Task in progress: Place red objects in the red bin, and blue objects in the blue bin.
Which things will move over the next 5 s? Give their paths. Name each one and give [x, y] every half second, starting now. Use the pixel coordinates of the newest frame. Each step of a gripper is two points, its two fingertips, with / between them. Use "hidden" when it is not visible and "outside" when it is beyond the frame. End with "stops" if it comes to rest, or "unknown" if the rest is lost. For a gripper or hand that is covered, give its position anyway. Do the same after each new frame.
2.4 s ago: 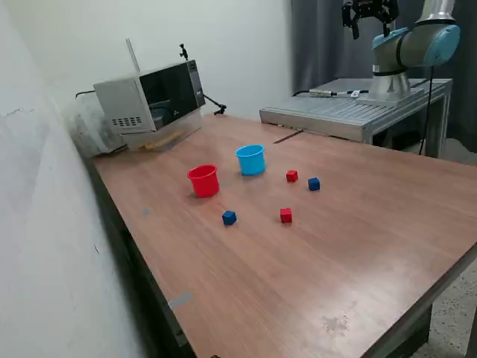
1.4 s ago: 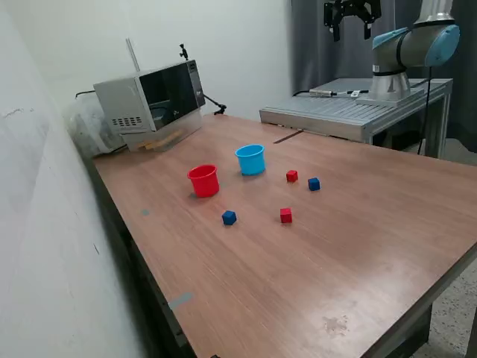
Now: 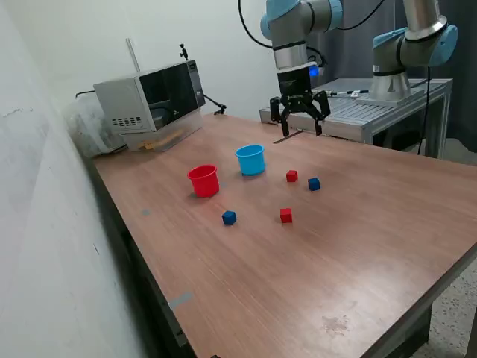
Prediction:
red cube: [292, 176] [292, 176] [292, 176] [292, 176] [292, 176] [292, 176] [263, 167] [234, 157] [205, 148] [195, 151] [194, 155]
gripper: [288, 136]/[318, 135] [280, 152]/[307, 154] [284, 159]/[310, 162] [286, 168]/[312, 171] [283, 171]/[309, 174] [294, 176]/[294, 176] [277, 163]/[277, 163] [244, 134]/[244, 134] [210, 149]/[210, 149] [192, 153]/[192, 153] [200, 156]/[200, 156]

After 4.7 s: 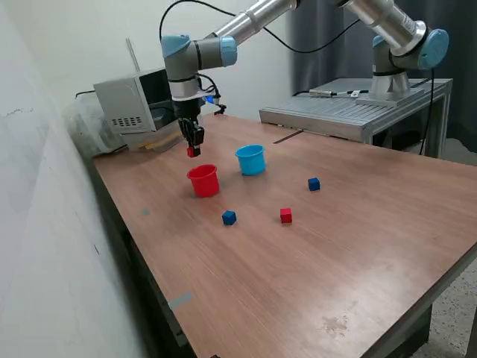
red cube: [192, 152] [195, 156] [199, 160] [202, 163] hidden hidden hidden hidden hidden hidden hidden
gripper: [195, 153]/[195, 153] [200, 158]/[200, 158] [202, 162]/[202, 162] [205, 164]/[205, 164] [202, 152]/[218, 160] [239, 150]/[266, 155] [247, 172]/[280, 171] [270, 200]/[307, 196] [271, 209]/[307, 205] [270, 213]/[306, 210] [286, 214]/[286, 214]

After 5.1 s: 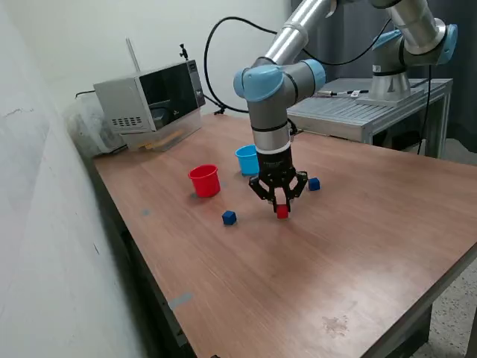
red cube: [282, 211] [259, 169] [209, 142] [192, 157] [193, 162] [197, 161] [201, 160] hidden hidden hidden hidden
gripper: [284, 211]/[284, 211] [261, 170]/[261, 170] [212, 142]/[212, 142] [194, 157]/[194, 157] [194, 163]/[194, 163] [200, 162]/[200, 162] [203, 161]/[203, 161] [193, 153]/[211, 160] [203, 160]/[227, 166] [204, 179]/[230, 184] [208, 203]/[235, 209]

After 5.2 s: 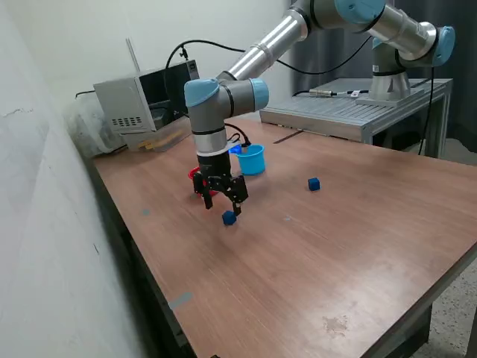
blue cube: [229, 218] [229, 218] [227, 213] [245, 161] [247, 134] [246, 131] [245, 135] [246, 137] hidden hidden hidden
gripper: [211, 209]/[237, 215] [214, 213]/[241, 219] [229, 216]/[229, 216] [249, 164]/[249, 164] [254, 132]/[254, 132] [246, 133]/[246, 133] [248, 136]/[248, 136] [250, 140]/[250, 140] [253, 137]/[275, 140] [289, 141]/[318, 141] [296, 149]/[328, 143]

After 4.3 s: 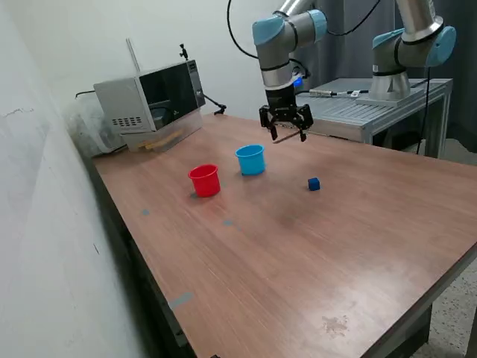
blue cube: [314, 184] [314, 184] [314, 184] [314, 184] [314, 184] [314, 184] [314, 184] [311, 180] [298, 165] [266, 144] [243, 136]
gripper: [278, 139]/[305, 141] [291, 144]/[322, 141] [306, 160]/[338, 151] [303, 179]/[335, 170] [304, 182]/[335, 174] [297, 183]/[327, 175] [298, 184]/[329, 176] [316, 184]/[316, 184] [302, 165]/[302, 165] [265, 144]/[265, 144] [242, 136]/[242, 136]

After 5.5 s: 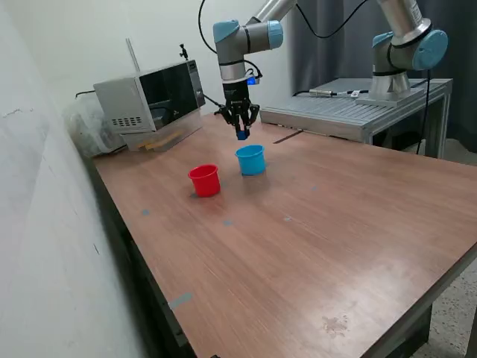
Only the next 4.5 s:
gripper: [244, 136]/[244, 136] [249, 137]/[249, 137] [243, 135]/[257, 135] [246, 132]/[269, 133] [280, 96]/[304, 98] [319, 61]/[343, 62] [340, 50]/[364, 50] [341, 47]/[364, 47] stops

